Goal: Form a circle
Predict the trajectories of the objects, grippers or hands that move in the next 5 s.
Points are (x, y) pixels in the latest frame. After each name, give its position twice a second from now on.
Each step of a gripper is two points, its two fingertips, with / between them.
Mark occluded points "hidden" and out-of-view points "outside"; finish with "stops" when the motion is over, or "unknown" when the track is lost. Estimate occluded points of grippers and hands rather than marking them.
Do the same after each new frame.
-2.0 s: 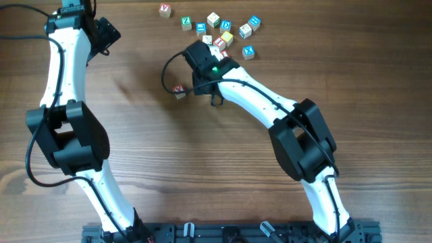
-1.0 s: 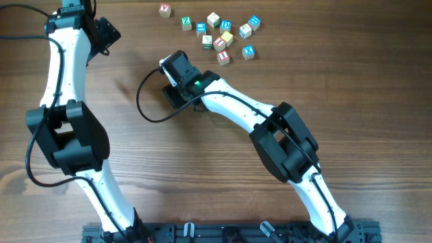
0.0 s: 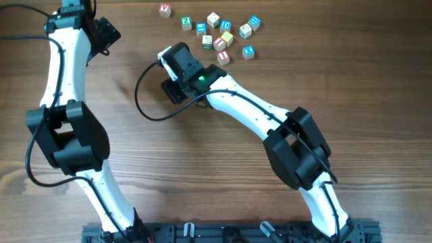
robot's right gripper: (168, 88)/(183, 76) (169, 91)/(182, 80) (170, 93)/(183, 82) (173, 92)/(181, 86) (177, 95)/(184, 90) (190, 105)/(197, 98) (193, 100)/(200, 93) (190, 101)/(199, 91) (192, 93)/(192, 92) (209, 97)/(209, 97) (209, 98)/(210, 98)

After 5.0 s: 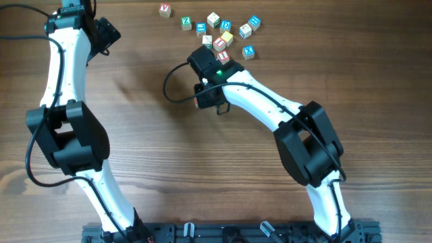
robot's right gripper: (209, 98)/(210, 98) (204, 102)/(204, 102) (195, 89)/(195, 89) (187, 95)/(187, 95) (190, 91)/(191, 91) (184, 104)/(184, 104) (191, 104)/(191, 104) (195, 104)/(196, 104) (206, 108)/(206, 108) (208, 101)/(208, 101) (206, 100)/(207, 100)

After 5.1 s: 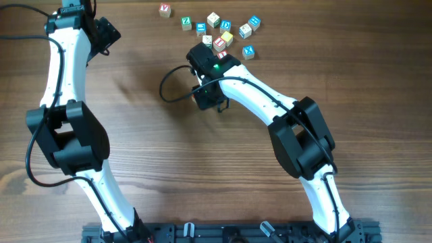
robot's right gripper: (208, 102)/(208, 102) (191, 96)/(191, 96) (193, 107)/(193, 107) (194, 107)/(194, 107) (196, 106)/(196, 106) (197, 104)/(197, 104) (201, 96)/(201, 96) (216, 107)/(217, 107) (210, 103)/(210, 103) stops

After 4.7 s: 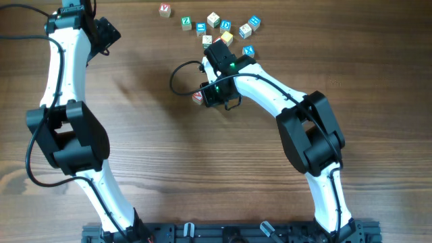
robot's right gripper: (208, 101)/(208, 101) (208, 101)/(208, 100) (206, 102)/(206, 102) (205, 101)/(205, 101) (220, 110)/(220, 110) (224, 45)/(251, 44) (226, 46)/(253, 45) (232, 42)/(257, 41) (245, 48)/(257, 47) (240, 46)/(254, 45) (239, 55)/(253, 53)

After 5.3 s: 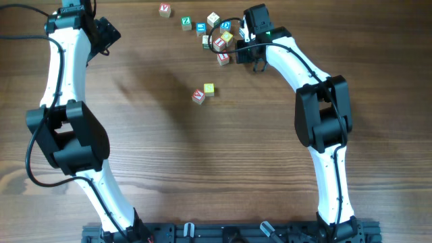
blue letter X block: hidden hidden hidden (233, 107) (224, 109) (222, 108) hidden hidden hidden (221, 100) hidden
robot's right gripper: (238, 54)/(253, 52) (242, 51)/(251, 50) (247, 54)/(255, 53) (234, 99)/(241, 98) (220, 105)/(227, 103) (221, 111)/(234, 109) (222, 109)/(230, 107) (220, 103)/(228, 101) (220, 102)/(228, 101) (215, 103)/(232, 99) (219, 100)/(228, 98)

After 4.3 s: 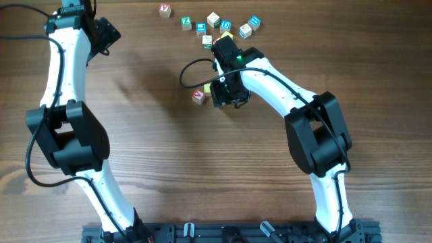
robot's right gripper: (215, 103)/(232, 99) (219, 101)/(229, 99) (218, 99)/(228, 97) (217, 100)/(229, 97) (216, 98)/(227, 96) (218, 100)/(230, 98) (201, 78)/(201, 78) (179, 88)/(180, 88) (172, 83)/(173, 83) (179, 92)/(179, 92) (182, 91)/(182, 91)

